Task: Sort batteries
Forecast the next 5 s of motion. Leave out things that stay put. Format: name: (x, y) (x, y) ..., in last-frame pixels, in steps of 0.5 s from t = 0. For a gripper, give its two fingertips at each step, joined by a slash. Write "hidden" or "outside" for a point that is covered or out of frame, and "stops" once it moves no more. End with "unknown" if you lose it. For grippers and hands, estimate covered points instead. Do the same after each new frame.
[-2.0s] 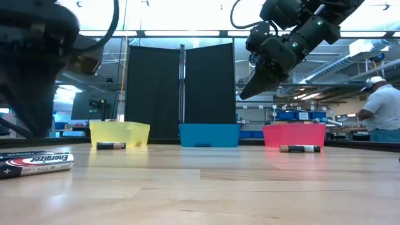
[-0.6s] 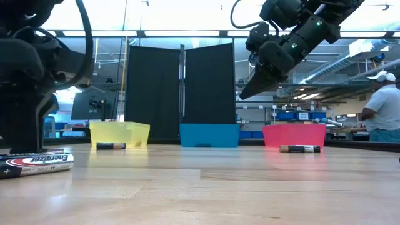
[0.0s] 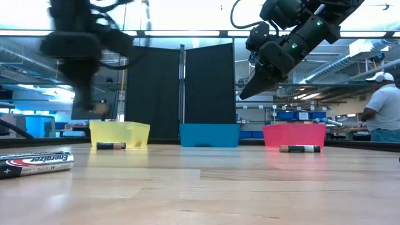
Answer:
black and copper battery: (93, 108) (116, 109) hidden hidden hidden hidden hidden hidden hidden hidden hidden
robot's left gripper: (91, 106)/(90, 107) (125, 101)/(126, 101) (126, 127)/(128, 127) (123, 142)/(124, 142) (127, 133)/(131, 134) (150, 100)/(152, 100) (164, 89)/(165, 88) (161, 89)/(161, 88) (167, 78)/(167, 78) (177, 75)/(177, 74) (181, 78)/(181, 78)
robot's right gripper: (241, 98)/(241, 98) (241, 98)/(241, 98) (241, 98)/(241, 98) (241, 98)/(241, 98) (241, 98)/(241, 98) (239, 96)/(240, 96) (237, 97)/(237, 97) (236, 96)/(236, 96) (247, 103)/(247, 103) (270, 104)/(269, 107) (277, 125)/(275, 125)

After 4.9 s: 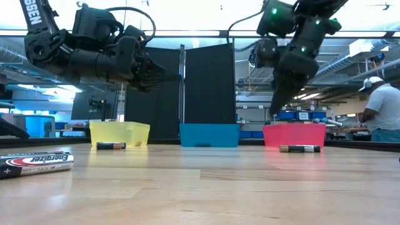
black and copper battery: (292, 149) (292, 149) (260, 130) (228, 111) (219, 97) (242, 89) (250, 93) (246, 107) (226, 109) (194, 86) (187, 68)
robot's left gripper: (181, 78)/(181, 78) (181, 79)/(181, 79) (181, 77)/(181, 77) (182, 73)/(182, 73) (181, 74)/(181, 74) (181, 74)/(181, 74) (179, 64)/(179, 64) (170, 67)/(170, 66) (169, 73)/(169, 73) (169, 76)/(169, 74) (171, 62)/(170, 56)
robot's right gripper: (274, 115)/(272, 116) (288, 152)/(284, 149) (275, 145)/(274, 144) (208, 80)/(209, 80) (210, 117)/(210, 116) (235, 90)/(236, 90) (248, 94)/(248, 94) (237, 103)/(238, 104) (237, 124)/(238, 126) (182, 72)/(183, 74) (175, 46)/(175, 48)

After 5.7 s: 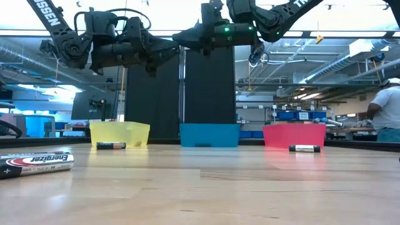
black and copper battery: (177, 43) (176, 39) (176, 40) (173, 48) (158, 85) hidden hidden hidden hidden hidden hidden
robot's left gripper: (179, 51)/(178, 44) (182, 41)/(181, 39) (182, 43)/(181, 42) (182, 46)/(181, 45) (175, 84)/(176, 82) (134, 112)/(136, 112) (124, 138)/(126, 138) (122, 141)/(126, 141) (132, 113)/(135, 114) (154, 104)/(155, 103) (161, 100)/(160, 98)
robot's right gripper: (174, 36)/(174, 38) (172, 33)/(173, 36) (172, 36)/(174, 41) (174, 35)/(177, 42) (191, 47)/(194, 51) (205, 77)/(206, 77) (208, 81)/(208, 82) (209, 83)/(209, 83) (210, 79)/(211, 79) (215, 88)/(215, 89) (223, 89)/(223, 90)

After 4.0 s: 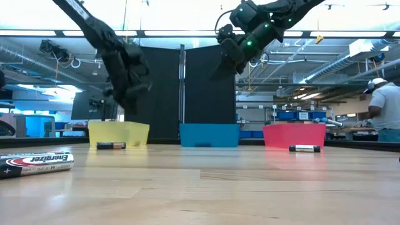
silver Energizer battery: (34, 165) (34, 165) (34, 165) (34, 165) (34, 165) (34, 165) (34, 165) (34, 165) (33, 166) (63, 149) (113, 118)
robot's left gripper: (132, 113)/(135, 114) (154, 104)/(155, 103) (161, 100)/(160, 98) (127, 71)/(123, 65) (21, 58)/(20, 57) (29, 86)/(24, 79) (41, 133)/(40, 120) (47, 146)/(49, 135) (41, 169)/(42, 162) (24, 186)/(19, 186) (123, 117)/(123, 115)
robot's right gripper: (210, 79)/(211, 79) (215, 88)/(215, 89) (223, 89)/(223, 90) (233, 80)/(232, 82) (224, 51)/(223, 56) (227, 45)/(225, 50) (226, 44)/(225, 49) (227, 44)/(226, 48) (227, 44)/(226, 49) (228, 46)/(227, 50) (253, 37)/(251, 40)

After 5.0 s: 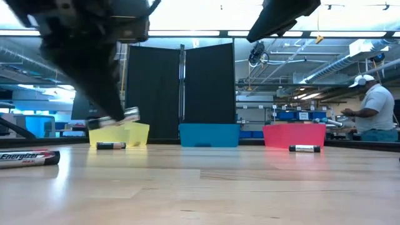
silver Energizer battery: (113, 118) (170, 81) (206, 48) (210, 19) (215, 20) (219, 21) (221, 22) (231, 45) (279, 112) hidden hidden
robot's left gripper: (123, 117)/(123, 115) (200, 95)/(201, 93) (207, 52)/(207, 49) (212, 13)/(211, 10) (217, 17)/(217, 15) (223, 11)/(223, 9) (225, 16)/(225, 12) (216, 34)/(215, 28) (195, 44)/(195, 40) (193, 47)/(193, 44) (191, 41)/(191, 38)
robot's right gripper: (253, 37)/(251, 40) (259, 79)/(259, 80) (237, 48)/(237, 50) (219, 24)/(221, 34) (217, 19)/(218, 28) (217, 20)/(218, 27) (217, 25)/(217, 28) (227, 54)/(229, 56) (280, 117)/(283, 118) (285, 132)/(288, 133) (289, 146)/(292, 146)

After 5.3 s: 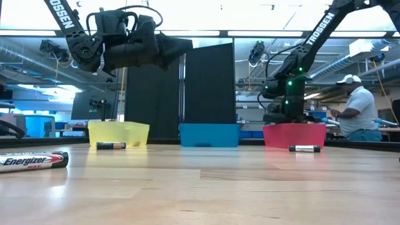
robot's left gripper: (193, 46)/(192, 43) (193, 51)/(193, 48) (193, 51)/(193, 48) (194, 61)/(193, 58) (194, 61)/(193, 58) (194, 67)/(193, 64) stops
robot's right gripper: (287, 146)/(295, 146) (285, 119)/(291, 118) (285, 88)/(285, 88) (325, 70)/(324, 70) outside/(393, 93) outside outside outside outside outside outside

